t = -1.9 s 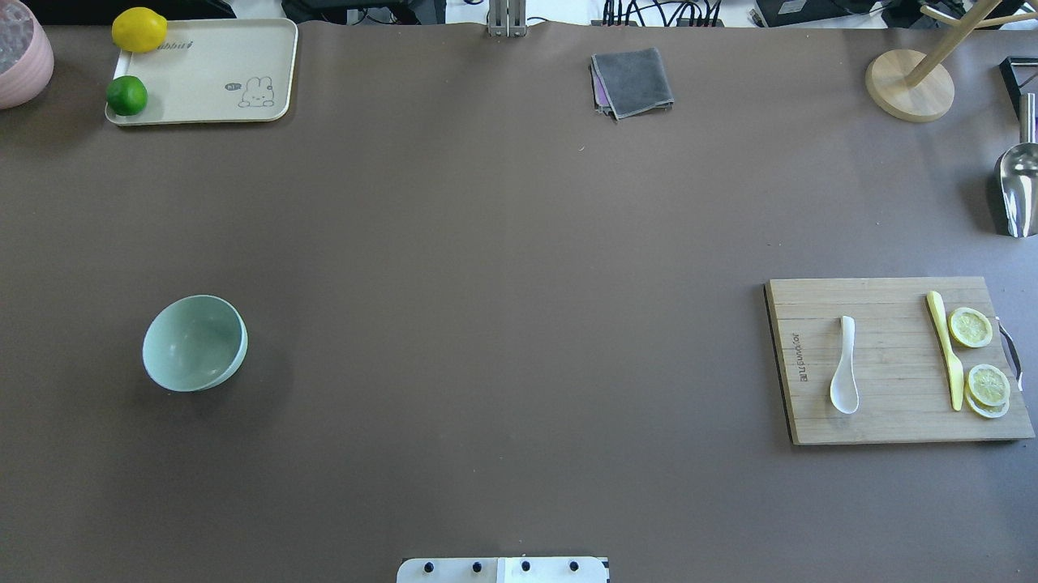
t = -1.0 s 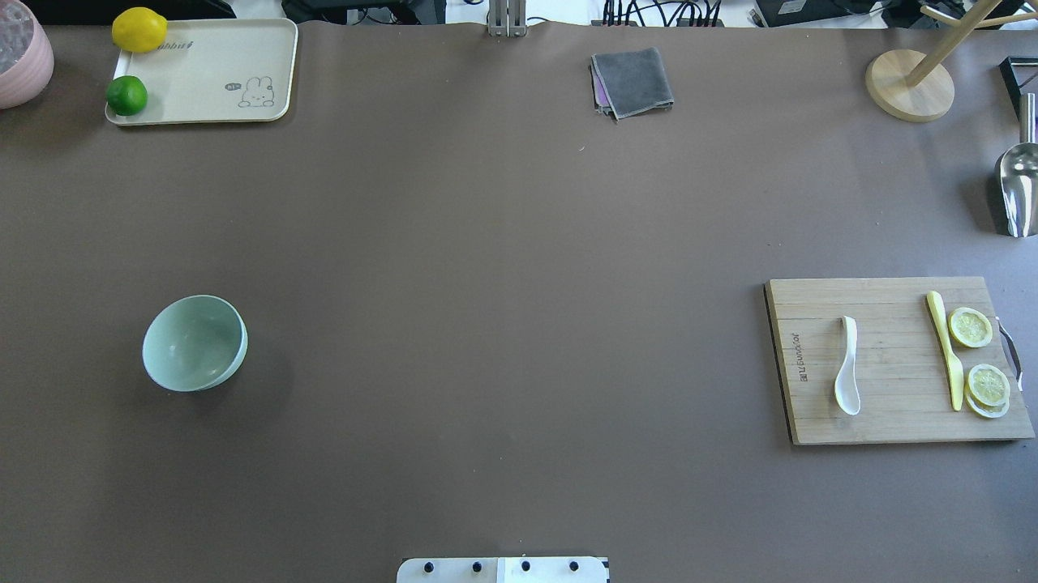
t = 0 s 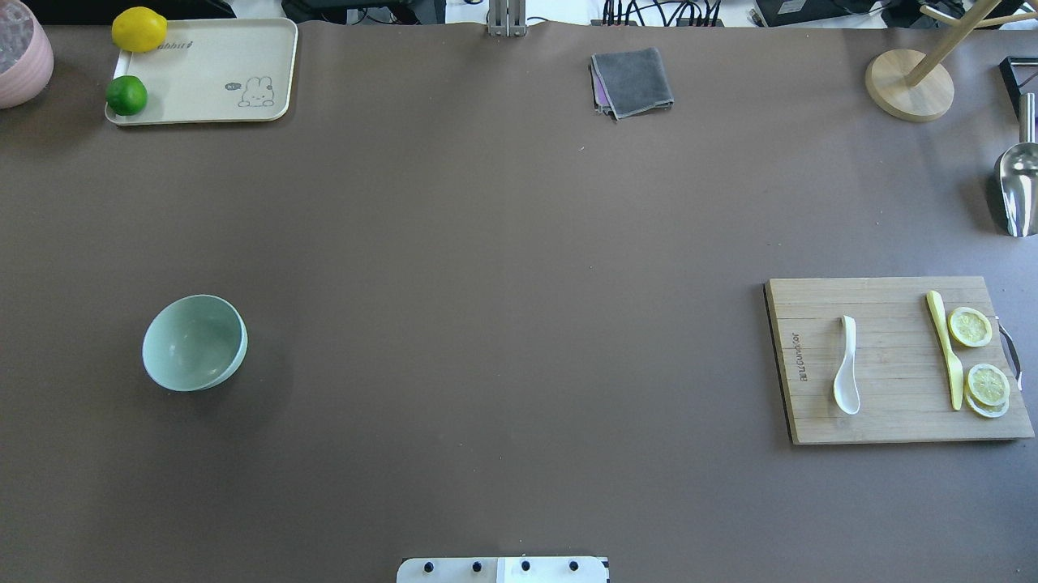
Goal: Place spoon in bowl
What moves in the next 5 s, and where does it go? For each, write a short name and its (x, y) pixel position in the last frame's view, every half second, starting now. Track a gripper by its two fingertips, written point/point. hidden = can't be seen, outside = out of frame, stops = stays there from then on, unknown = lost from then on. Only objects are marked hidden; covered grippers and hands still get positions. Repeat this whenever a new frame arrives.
light green bowl: (195, 343) (195, 343) (197, 344) (205, 345) (305, 308) (427, 304) (508, 318) (520, 320) (531, 321) stops
robot's left gripper: outside (0, 274)/(45, 288) (103, 332)/(147, 343) (166, 345)/(182, 348) (250, 310)/(252, 311) (399, 304)/(402, 304) (483, 323)/(486, 323) (473, 312)/(494, 311) (303, 206)/(361, 208) (65, 150)/(120, 165) (32, 155)/(87, 172)
robot's right gripper: outside (997, 293)/outside (931, 317)/(997, 321) (925, 319)/(991, 323) (924, 319)/(989, 322) (922, 317)/(988, 321) (920, 316)/(986, 320) (919, 316)/(985, 320) (913, 317)/(979, 323) (865, 329)/(928, 343) (836, 341)/(883, 352)

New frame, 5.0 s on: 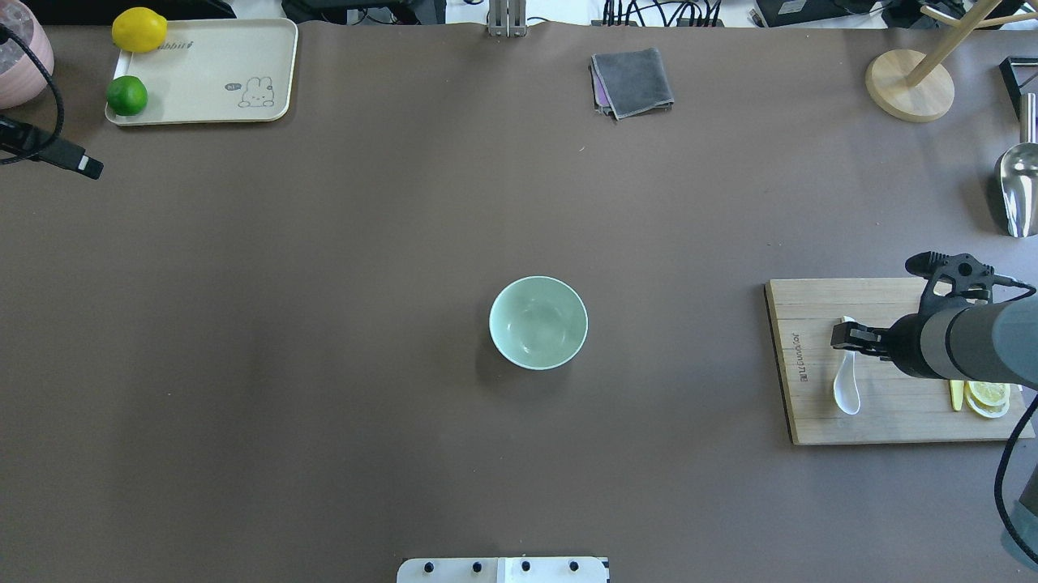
white ceramic spoon: (847, 368) (847, 368) (846, 367) (831, 363) (757, 346) (635, 324) (581, 317) (545, 312) stops
robot's left gripper: (32, 155)/(87, 172) (31, 156)/(85, 173) (30, 158)/(85, 175) (30, 159)/(85, 176) (31, 159)/(86, 176) (30, 160)/(85, 177) (30, 163)/(84, 180) (31, 164)/(85, 181) (29, 166)/(83, 183) outside/(53, 183) outside
robot's right gripper: (836, 341)/(883, 352) (836, 348)/(870, 356) (835, 352)/(859, 358) (831, 351)/(843, 354) (745, 324)/(756, 328) (631, 306)/(642, 312) (553, 295)/(563, 301) (534, 276)/(578, 300) (601, 236)/(667, 254) (819, 226)/(890, 218) outside

